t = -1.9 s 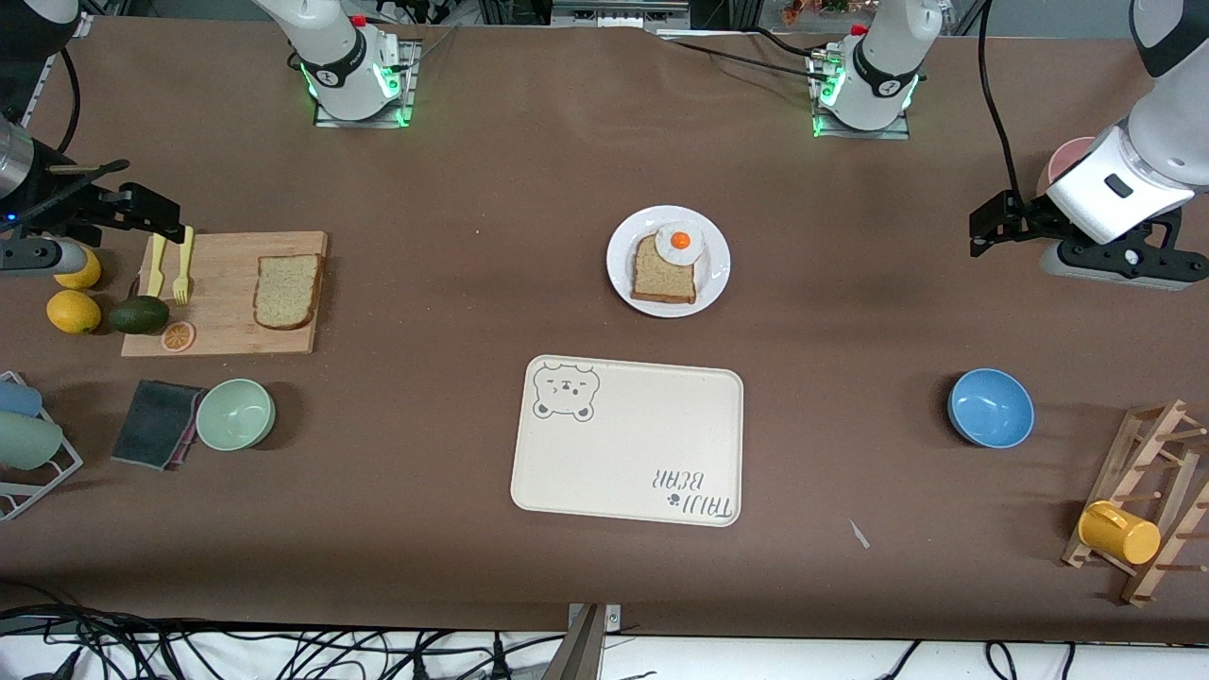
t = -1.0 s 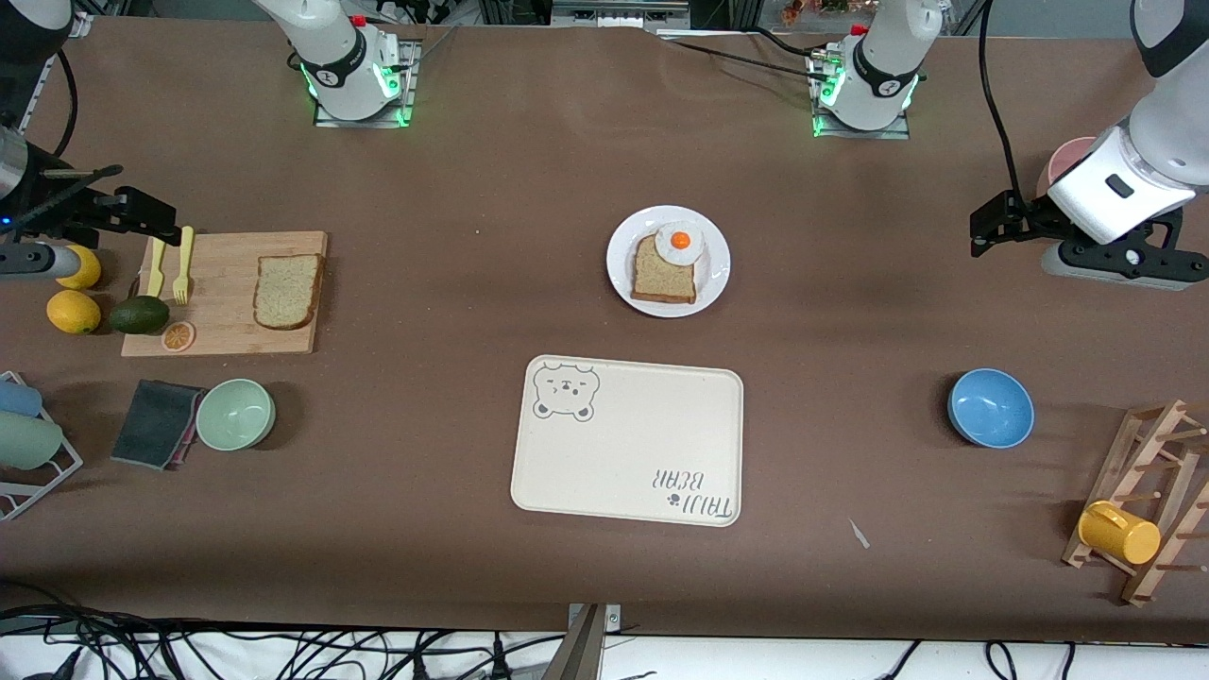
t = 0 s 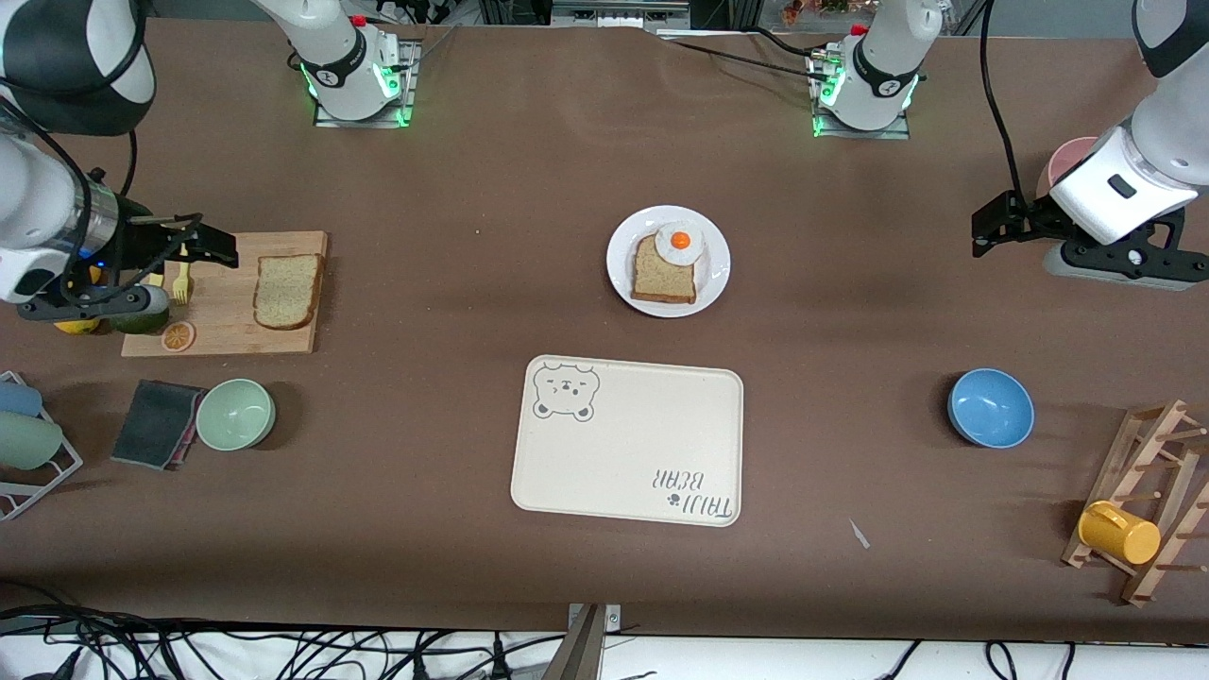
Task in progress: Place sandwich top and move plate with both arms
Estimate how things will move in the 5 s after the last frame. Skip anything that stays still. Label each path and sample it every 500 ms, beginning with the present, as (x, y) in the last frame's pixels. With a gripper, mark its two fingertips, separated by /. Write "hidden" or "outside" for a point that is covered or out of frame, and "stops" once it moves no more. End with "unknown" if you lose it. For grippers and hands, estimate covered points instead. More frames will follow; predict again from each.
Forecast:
loose bread slice: (287, 291) (287, 291) (287, 291) (287, 291) (287, 291) (287, 291) (287, 291) (289, 296) (291, 307) (294, 317) (335, 321)
robot's right gripper: (165, 267)/(233, 261) (246, 295)/(290, 292) (293, 302)/(320, 300) (306, 295)/(332, 292) (300, 290)/(324, 287) (289, 297)/(314, 295) (291, 295)/(315, 294) (297, 293)/(317, 293) (305, 293)/(309, 293) (305, 302)/(309, 302) (349, 304)/(352, 303)

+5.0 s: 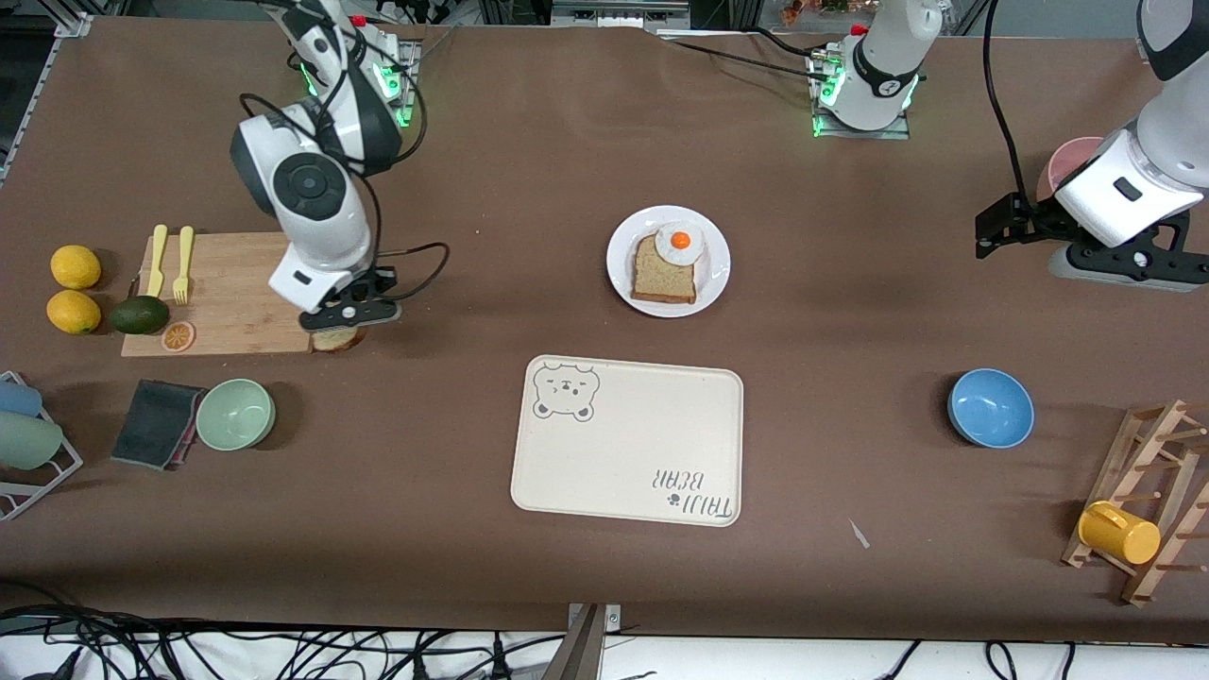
loose bread slice: (340, 321) (463, 304) (582, 272) (623, 252) (643, 244) (643, 250) (650, 253) stops
robot's left gripper: (980, 251)/(1055, 261) (980, 251)/(1055, 261) (980, 251)/(1055, 261) (980, 251)/(1055, 261) (982, 252)/(1057, 261) (982, 252)/(1057, 261) (982, 252)/(1057, 261) (983, 252)/(1058, 261) (983, 252)/(1058, 261) (967, 247)/(1038, 259) (878, 264)/(932, 278)
robot's right gripper: (356, 302)/(359, 302) (478, 281)/(482, 281) (605, 255)/(609, 255) (663, 235)/(666, 236) (663, 234)/(666, 235) (665, 248)/(668, 249) (653, 261)/(678, 267) (620, 282)/(662, 293) (490, 290)/(552, 297) (312, 269)/(383, 266) (202, 245)/(276, 243)

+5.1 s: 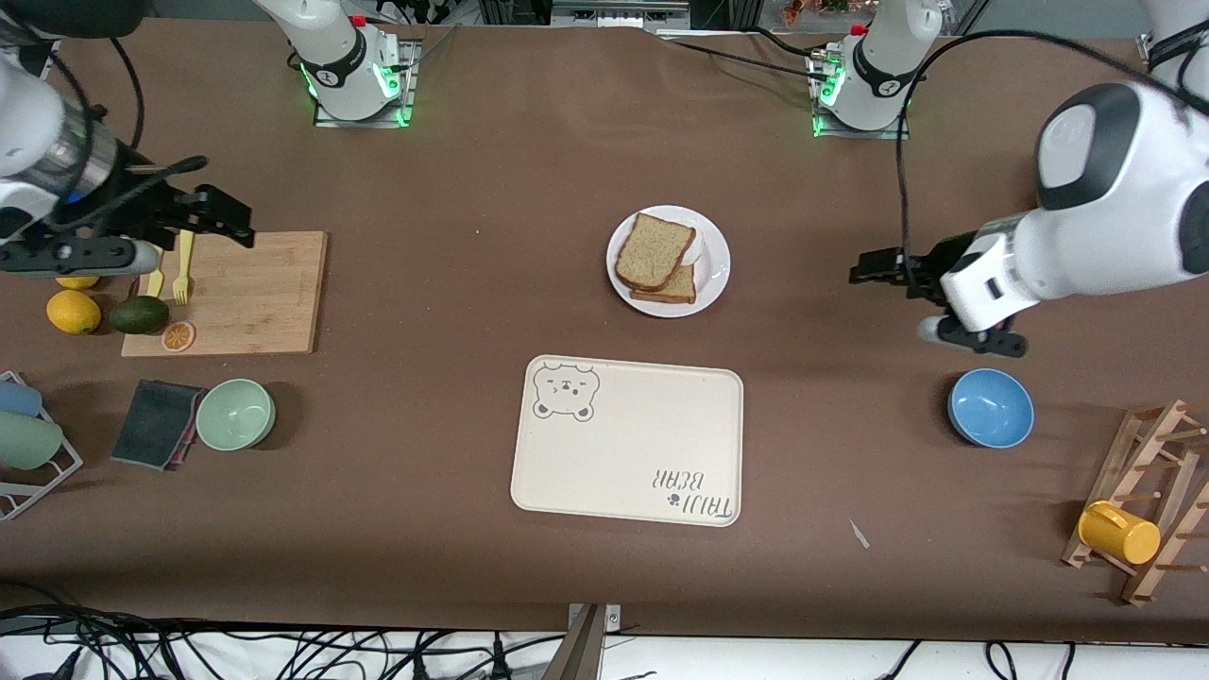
loose bread slice: (654, 251) (654, 251) (654, 251) (654, 251) (654, 251) (654, 251) (654, 251) (653, 251) (652, 252) (649, 279) (643, 330)
white round plate: (669, 261) (669, 261) (669, 261) (669, 261) (669, 261) (669, 261) (669, 261) (668, 261) (667, 260) (665, 284) (660, 333)
sandwich base bread slice: (663, 270) (663, 270) (663, 270) (663, 270) (663, 270) (663, 270) (663, 270) (662, 270) (661, 269) (660, 294) (657, 346)
fried egg: (680, 242) (680, 242) (680, 242) (680, 242) (680, 242) (680, 242) (680, 242) (679, 242) (678, 241) (675, 264) (670, 312)
robot's left gripper: (854, 274)/(907, 288) (764, 278)/(811, 295) (714, 289)/(755, 305) (698, 281)/(728, 299) (702, 271)/(723, 286) (706, 269)/(726, 285) (707, 269)/(725, 284) (709, 268)/(717, 275) (710, 268)/(712, 270) (727, 266)/(728, 268) (740, 303)/(741, 304)
robot's right gripper: (178, 243)/(251, 241) (116, 233)/(189, 234) (111, 232)/(186, 234) (112, 233)/(186, 234) (107, 233)/(182, 235) (107, 236)/(182, 239) stops

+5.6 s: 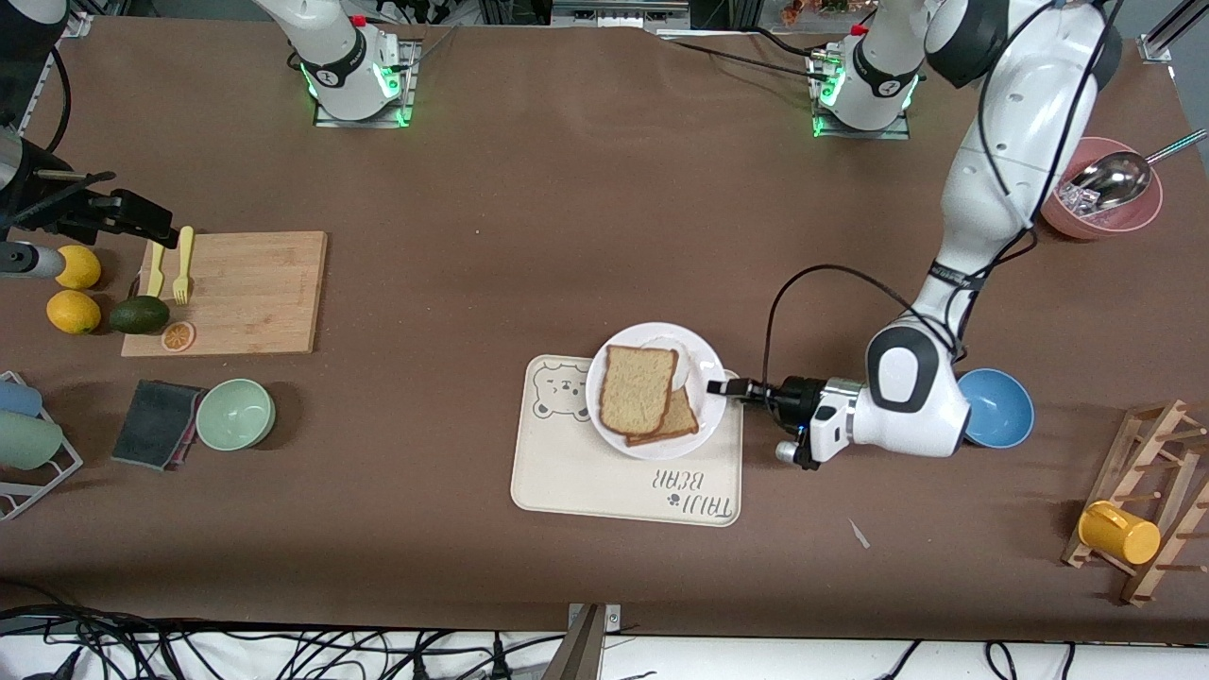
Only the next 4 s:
loose bread slice: (637, 389) (617, 414) (603, 433) stops
white round plate: (656, 391) (637, 414) (623, 431) stops
sandwich base bread slice: (654, 406) (637, 429) (625, 446) stops
fried egg: (663, 368) (643, 390) (629, 406) stops
robot's left gripper: (706, 387)/(707, 388) (667, 413)/(668, 413) (672, 415)/(676, 416) (683, 403)/(701, 409) (749, 394)/(774, 409) (846, 369)/(888, 398) (916, 316)/(987, 339) (997, 245)/(1074, 253) (969, 238)/(1045, 247)

